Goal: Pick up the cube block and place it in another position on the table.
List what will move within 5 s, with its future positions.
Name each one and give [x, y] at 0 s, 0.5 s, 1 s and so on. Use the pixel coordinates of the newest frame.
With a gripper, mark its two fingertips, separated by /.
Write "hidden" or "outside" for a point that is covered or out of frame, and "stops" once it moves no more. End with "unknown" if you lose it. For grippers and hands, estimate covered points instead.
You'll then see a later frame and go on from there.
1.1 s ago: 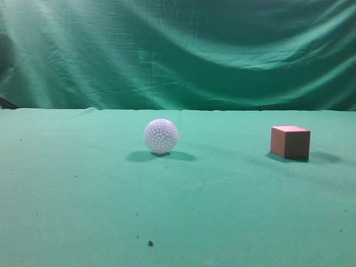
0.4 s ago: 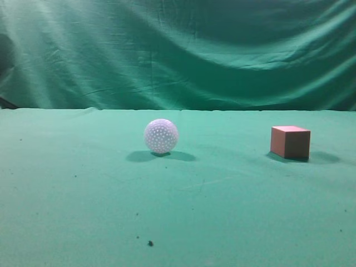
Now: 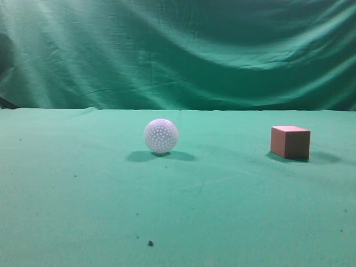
pink cube block: [290, 142] [290, 142] [290, 142] [290, 142] [290, 142] [290, 142] [290, 142] [291, 135] [293, 127] [294, 119] [294, 122]
black robot gripper: outside outside outside outside [323, 46]/[355, 42] [303, 75]/[344, 71] [269, 124]/[325, 121] [270, 129]/[319, 126] [277, 126]/[315, 123] [285, 123]/[312, 121] [285, 108]/[322, 106]

